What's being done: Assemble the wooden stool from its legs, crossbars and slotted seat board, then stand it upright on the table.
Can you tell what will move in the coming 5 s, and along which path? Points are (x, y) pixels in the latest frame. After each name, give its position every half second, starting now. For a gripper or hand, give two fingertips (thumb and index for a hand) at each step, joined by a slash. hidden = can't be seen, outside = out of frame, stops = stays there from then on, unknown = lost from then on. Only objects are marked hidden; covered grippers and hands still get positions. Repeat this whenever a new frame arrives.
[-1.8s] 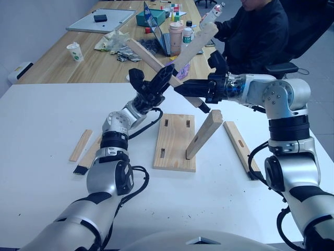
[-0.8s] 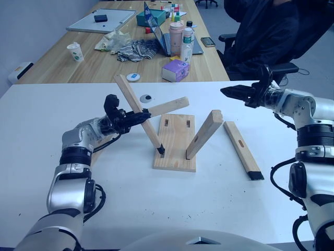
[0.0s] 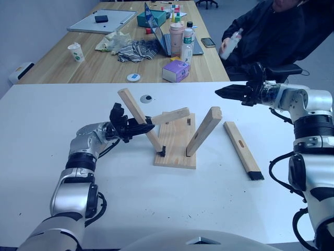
wooden stool leg: (142, 122) (144, 115) (146, 116) (145, 118) (145, 121) (144, 122) (143, 122) (144, 123) stops
wooden crossbar with black tape: (169, 117) (171, 111) (173, 115) (173, 119) (172, 123) (172, 125) (172, 125) (173, 125) stops
wooden stool leg: (204, 131) (201, 125) (201, 125) (201, 126) (201, 126) (200, 126) (200, 126) (201, 126) stops
clear plastic water bottle: (231, 44) (222, 64) hidden hidden hidden hidden hidden hidden hidden hidden hidden
left gripper: (155, 125)/(150, 118) (157, 119)/(152, 111) (159, 122)/(156, 112) (158, 127)/(156, 116) (157, 132)/(156, 120) (156, 134)/(154, 121) (156, 135)/(154, 122) (156, 135)/(155, 122) stops
right gripper: (215, 92)/(219, 90) (214, 93)/(218, 92) (214, 94)/(218, 93) (219, 96)/(223, 93) (224, 97)/(227, 94) (213, 120)/(217, 108) (201, 126)/(203, 112) (201, 122)/(202, 111) (201, 121)/(202, 111) (201, 121)/(202, 110) (210, 113)/(212, 101)
person's hand: (229, 43)/(222, 49) (221, 56)/(218, 53) outside outside outside outside outside outside outside outside outside

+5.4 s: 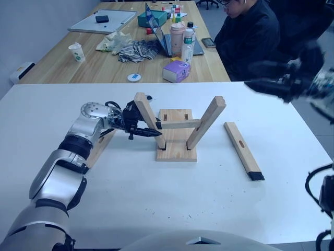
right gripper: (244, 83)/(247, 66) (178, 96)/(173, 66) (171, 131)/(161, 112) (168, 127)/(166, 121) (166, 128)/(167, 123) (169, 134)/(170, 128) (176, 131)/(174, 123) (184, 127)/(179, 118) (189, 124)/(182, 114) (187, 126)/(182, 117) (184, 127)/(181, 120)
person's hand: outside outside outside outside outside outside outside outside (206, 39)/(203, 40) (204, 35)/(201, 35) (202, 31)/(200, 29)

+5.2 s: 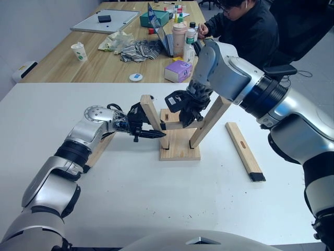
slotted wooden seat board: (179, 134) (179, 134) (178, 134) (180, 140) (182, 150) (181, 152) (181, 152) (181, 151) (182, 150) (182, 150) (190, 134)
wooden stool leg: (155, 122) (156, 122) (157, 122) (160, 132) (165, 150) (164, 151) (164, 151) (164, 151) (165, 151) (165, 151) (181, 128)
wooden crossbar with black tape: (183, 125) (183, 125) (183, 126) (187, 134) (193, 148) (192, 149) (192, 149) (192, 148) (193, 148) (194, 147) (205, 127)
wooden stool leg: (210, 121) (210, 121) (210, 121) (215, 127) (223, 138) (221, 139) (221, 138) (222, 137) (222, 136) (222, 136) (230, 117)
wooden stool leg: (245, 152) (245, 152) (245, 152) (245, 151) (244, 151) (243, 151) (243, 150) (243, 146) (242, 143) stops
left gripper: (166, 134)/(164, 122) (167, 135)/(165, 122) (167, 135)/(165, 122) (169, 150)/(167, 138) (163, 172)/(161, 158) (144, 150)/(135, 133) (160, 120)/(145, 108) (160, 118)/(145, 105) (160, 116)/(144, 103) (151, 123)/(133, 109) (171, 138)/(159, 120)
right gripper: (183, 128)/(181, 121) (186, 105)/(186, 92) (188, 83)/(190, 63) (230, 73)/(236, 65) (233, 96)/(247, 93) (233, 136)/(247, 125) (197, 165)/(212, 156) (207, 170)/(216, 161) (216, 175)/(220, 166) (202, 197)/(204, 187) (220, 172)/(222, 165)

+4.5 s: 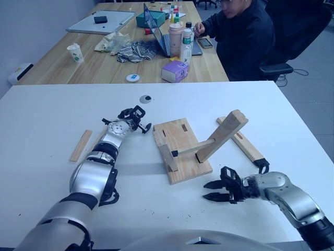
slotted wooden seat board: (182, 150) (190, 134) (190, 134) (185, 141) (178, 153) (178, 154) stops
wooden stool leg: (165, 151) (181, 128) (181, 127) (183, 138) (193, 155) (202, 157) (213, 148) (228, 131) (222, 119) (212, 109) (207, 106)
wooden crossbar with black tape: (194, 147) (205, 127) (205, 126) (205, 130) (207, 136) (210, 135) (210, 131) (209, 121) (201, 114) (189, 110) (184, 109)
wooden stool leg: (222, 136) (230, 117) (230, 116) (225, 118) (219, 119) (218, 118) (212, 113) (199, 103) (183, 100) (168, 102) (161, 104)
left gripper: (151, 123)/(133, 109) (171, 138)/(159, 120) (156, 118)/(138, 108) (154, 116)/(136, 108) (152, 115)/(135, 105) (149, 126)/(134, 112) (149, 155)/(142, 132) (158, 177)/(158, 150) (159, 158)/(152, 135) (149, 142)/(137, 123) (126, 121)/(109, 109)
right gripper: (202, 197)/(204, 187) (220, 172)/(222, 165) (206, 143)/(219, 137) (204, 141)/(215, 138) (204, 146)/(210, 139) (210, 161)/(214, 148) (213, 166)/(219, 153) (211, 143)/(219, 132) (205, 152)/(212, 143) (207, 147)/(216, 139) (232, 150)/(246, 142)

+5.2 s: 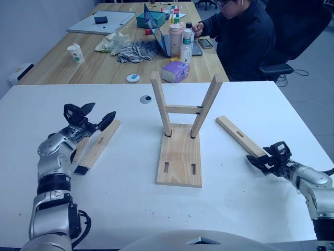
wooden stool leg: (243, 140) (244, 145) (246, 150) (256, 135) (247, 148) (243, 152) stops
plain wooden crossbar: (81, 146) (82, 146) (83, 145) (83, 146) (86, 146) (77, 138) hidden (166, 8) (176, 14) (177, 16) (242, 14)
left gripper: (115, 111)/(95, 103) (102, 130)/(81, 123) (89, 149)/(67, 142) (87, 154)/(70, 149) (85, 155)/(76, 152) (77, 147)/(69, 145) (114, 29)/(99, 29) (159, 20)/(146, 12) (175, 36)/(162, 26) (175, 38)/(162, 27) (159, 50)/(142, 37)
right gripper: (246, 155)/(263, 147) (248, 163)/(263, 157) (250, 171)/(264, 167) (259, 157)/(274, 156) (248, 171)/(263, 168) (281, 144)/(304, 136) (210, 27)/(226, 25) (188, 0)/(199, 0) (188, 0)/(199, 0) (186, 0)/(197, 0) (248, 0)/(260, 0)
person's hand: (196, 28)/(193, 26) (197, 29)/(194, 28) (198, 31)/(195, 29) (198, 31)/(195, 30) (206, 41)/(198, 42) (208, 43)/(199, 44) (209, 39)/(200, 41) stops

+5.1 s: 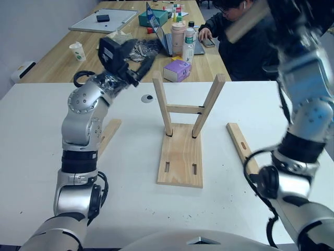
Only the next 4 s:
wooden stool leg: (245, 152) (245, 152) (245, 150) (246, 150) (247, 150) (249, 152) (251, 153) (251, 151) (266, 50)
plain wooden crossbar: (258, 13) (258, 97) (257, 131) (257, 132) (256, 133) (260, 134) (257, 136) (260, 136) (305, 26)
left gripper: (156, 53)/(137, 40) (136, 34)/(115, 26) (129, 26)/(107, 21) (131, 28)/(109, 23) (133, 32)/(111, 27) (130, 26)/(109, 21) (129, 34)/(108, 29) (129, 37)/(108, 33) (149, 41)/(133, 41)
right gripper: (264, 0)/(276, 0) (259, 85)/(268, 87) (258, 119)/(265, 122) (257, 121)/(264, 125) (255, 124)/(264, 129) (247, 143)/(258, 143) (245, 156)/(259, 155) (248, 163)/(264, 161) (263, 76)/(282, 73)
person's hand: (211, 38)/(201, 40) (209, 37)/(200, 40) (204, 33)/(198, 35) (202, 32)/(198, 32) (203, 33)/(199, 32) (202, 31)/(198, 31) (201, 31)/(198, 31) (201, 36)/(199, 40) (202, 27)/(199, 22)

